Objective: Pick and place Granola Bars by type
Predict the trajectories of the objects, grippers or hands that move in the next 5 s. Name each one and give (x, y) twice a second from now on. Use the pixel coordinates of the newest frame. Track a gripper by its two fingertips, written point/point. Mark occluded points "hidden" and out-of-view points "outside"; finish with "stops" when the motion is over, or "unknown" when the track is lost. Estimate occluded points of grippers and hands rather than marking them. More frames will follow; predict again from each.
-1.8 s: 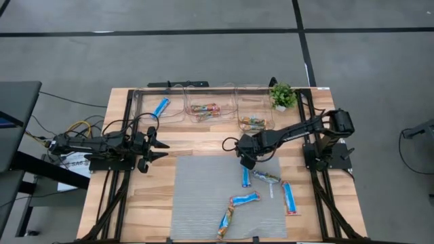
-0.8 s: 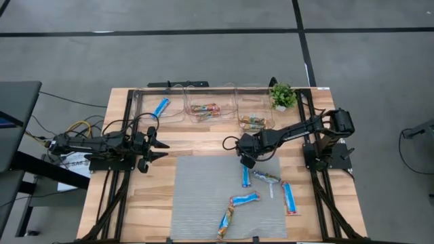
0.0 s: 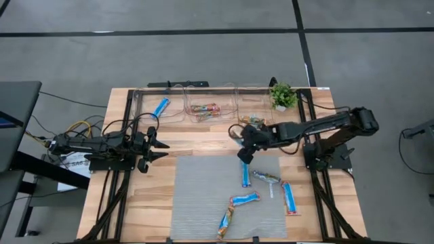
gold and blue granola bar: (239, 140) (245, 121) hidden hidden hidden (253, 120) stops
dark blue granola bar: (267, 177) (267, 177) (267, 177) (267, 177) (267, 177) (267, 177) (267, 177) (267, 177) hidden hidden (244, 161)
robot's right gripper: (242, 143)/(242, 143) (249, 114)/(250, 114) (263, 113)/(263, 112) (258, 119)/(260, 117) (254, 119)/(257, 116) (264, 166)/(263, 160) (270, 180)/(270, 170) (264, 180)/(267, 170) (262, 182)/(264, 173) (262, 178)/(262, 176) (249, 168)/(249, 167)

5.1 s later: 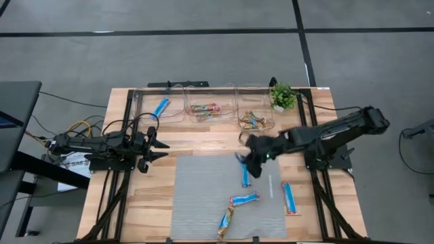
dark blue granola bar: (244, 161) (230, 132) (224, 121) (195, 110) (182, 105) (183, 103) (183, 105) (182, 111) (182, 117) stops
robot's left gripper: (170, 148)/(168, 154) (170, 148)/(168, 154) (170, 148)/(168, 154) (170, 148)/(168, 154) (170, 148)/(168, 154) (170, 148)/(168, 154) (162, 131)/(159, 134) (163, 121)/(162, 122) (162, 113)/(163, 116) (172, 110)/(172, 114) (174, 113)/(172, 119)
robot's right gripper: (242, 162)/(242, 161) (226, 132)/(226, 131) (220, 120)/(220, 119) (191, 109)/(191, 107) (181, 105)/(181, 104) (182, 103)/(182, 101) (182, 105)/(182, 104) (180, 112)/(180, 111) (179, 118)/(179, 117) (178, 123)/(178, 122) (178, 125)/(178, 124)

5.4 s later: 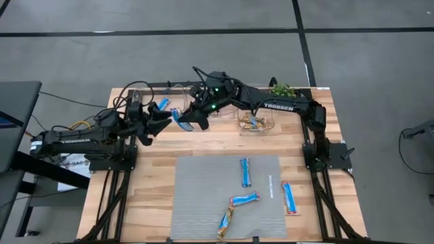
dark blue granola bar: (181, 120) (182, 125) (181, 124) (181, 125) (181, 125) (181, 121) (177, 109) (173, 105) (172, 109) stops
robot's left gripper: (173, 112)/(171, 119) (176, 111)/(174, 118) (174, 110)/(172, 117) (176, 112)/(175, 117) (177, 114)/(177, 116) (177, 111)/(177, 111) (178, 102)/(178, 102) (157, 85)/(157, 85) (153, 87)/(158, 89) (178, 101)/(180, 106) (182, 116)/(180, 121)
robot's right gripper: (178, 122)/(178, 121) (178, 127)/(178, 126) (179, 124)/(178, 123) (178, 127)/(178, 126) (178, 127)/(178, 126) (178, 124)/(178, 123) (182, 111)/(185, 106) (191, 107)/(196, 101) (191, 107)/(196, 101) (200, 128)/(203, 120) (230, 162)/(231, 153)

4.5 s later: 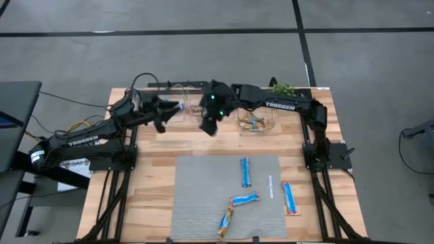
red and blue granola bar: (289, 198) (289, 198) (289, 198) (289, 198) (289, 198) (289, 198) (285, 195) (269, 178) (253, 161) (237, 143) (224, 117)
robot's left gripper: (178, 101)/(180, 106) (182, 116)/(180, 121) (183, 123)/(181, 128) stops
robot's right gripper: (200, 128)/(203, 120) (230, 162)/(231, 153) (268, 173)/(274, 165) (286, 188)/(296, 183) (287, 200)/(298, 197) (284, 202)/(294, 198) (287, 201)/(291, 199) (289, 199)/(292, 198) (274, 186)/(275, 185) (230, 141)/(231, 141) (218, 104)/(219, 104)

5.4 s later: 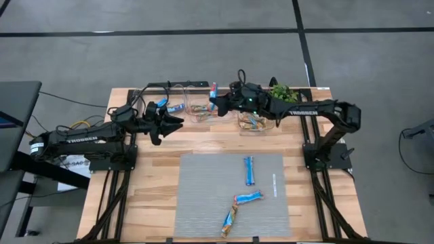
red and blue granola bar: (213, 97) (223, 91) (229, 86) (226, 92) (223, 100) (222, 104) stops
robot's right gripper: (210, 99)/(211, 98) (222, 96)/(224, 95) (227, 90)/(228, 89) (225, 91)/(230, 88) (216, 108)/(220, 105) (216, 152)/(218, 151) (244, 179)/(250, 176) (249, 170)/(257, 168) (246, 169)/(254, 167) (245, 176)/(252, 173) (245, 172)/(247, 171)

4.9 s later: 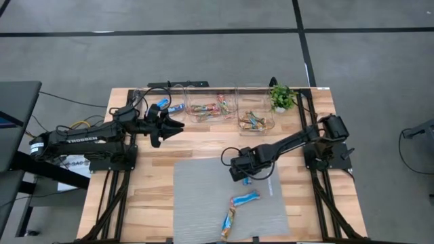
blue granola bar: (245, 170) (242, 167) (227, 150) (212, 133) (203, 123) (203, 123) (204, 123) (203, 122) (198, 117) (192, 112) (178, 101)
robot's left gripper: (184, 125)/(183, 129) (184, 125)/(183, 129) (184, 125)/(183, 129) (185, 121)/(184, 124) (192, 120)/(191, 123) (200, 114)/(201, 119) (204, 112)/(205, 117) (204, 113)/(205, 115) (204, 114)/(205, 115) (197, 111)/(199, 112) (165, 89)/(168, 90)
robot's right gripper: (244, 172)/(248, 171) (242, 169)/(243, 169) (216, 153)/(217, 152) (202, 131)/(203, 130) (201, 126)/(202, 125) (201, 125)/(202, 124) (201, 125)/(202, 124) (201, 125)/(202, 124) (203, 126)/(206, 121) (209, 128)/(214, 123) (210, 129)/(215, 124)

